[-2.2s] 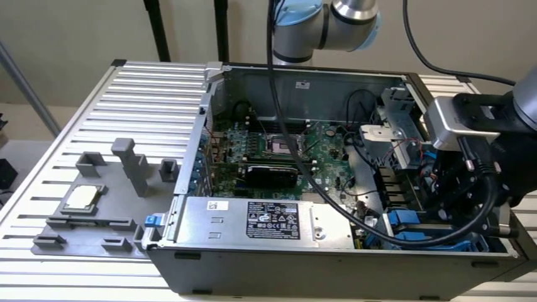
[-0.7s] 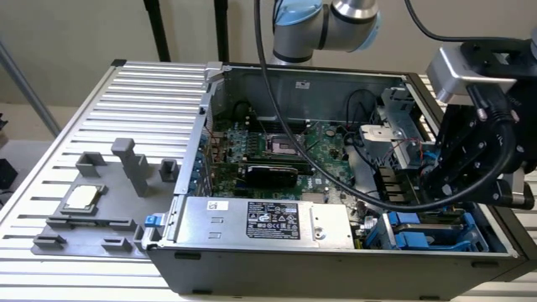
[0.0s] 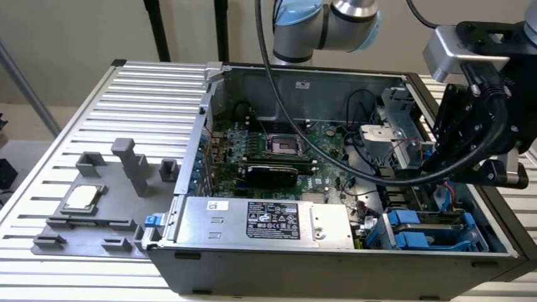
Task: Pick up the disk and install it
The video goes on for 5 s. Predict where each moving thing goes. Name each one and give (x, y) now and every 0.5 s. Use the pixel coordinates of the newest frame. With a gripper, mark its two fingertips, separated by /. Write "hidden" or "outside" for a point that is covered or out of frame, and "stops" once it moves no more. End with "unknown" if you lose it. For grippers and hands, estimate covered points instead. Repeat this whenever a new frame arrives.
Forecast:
gripper: (431, 169)/(434, 179) (428, 162)/(431, 172) (430, 159)/(433, 168) (433, 155)/(437, 166) (434, 146)/(441, 167) (436, 139)/(445, 164) (442, 138)/(451, 163) (444, 139)/(453, 163) (444, 141)/(453, 165) (445, 144)/(453, 169) (446, 148)/(455, 173)

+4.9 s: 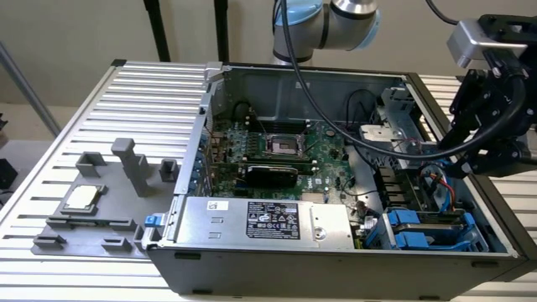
gripper: (446, 147)/(455, 172) (447, 150)/(456, 175) (447, 151)/(457, 176) (445, 146)/(454, 171) (440, 142)/(450, 165) (443, 148)/(453, 171) (443, 151)/(454, 174) (443, 154)/(450, 168) (444, 155)/(451, 169) (445, 160)/(450, 169) (449, 168)/(452, 174)

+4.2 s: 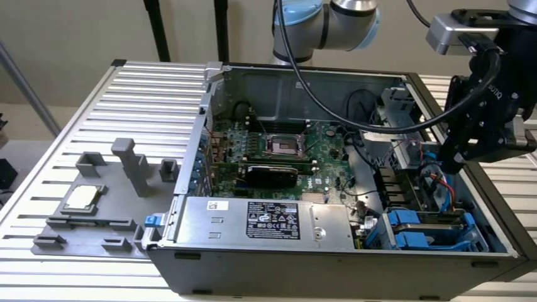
gripper: (444, 157)/(451, 170) (447, 164)/(450, 169) (451, 172)/(454, 177) (454, 179)/(458, 186) (454, 181)/(460, 191) (457, 186)/(460, 192) (457, 189)/(459, 194) (448, 192)/(450, 196) (443, 194)/(445, 199) stops

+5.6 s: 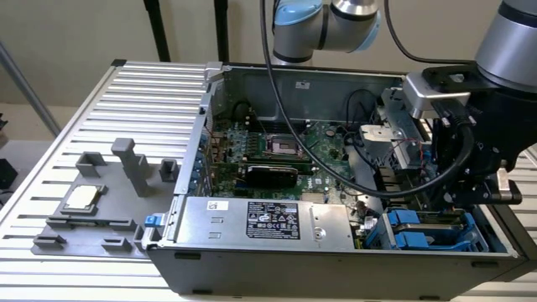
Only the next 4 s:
gripper: (439, 198)/(441, 203) (437, 202)/(440, 206) (436, 204)/(438, 208) (434, 204)/(436, 208) (433, 207)/(435, 211) (431, 208)/(433, 213) (430, 208)/(433, 213) (429, 205)/(434, 215) (428, 203)/(432, 213)

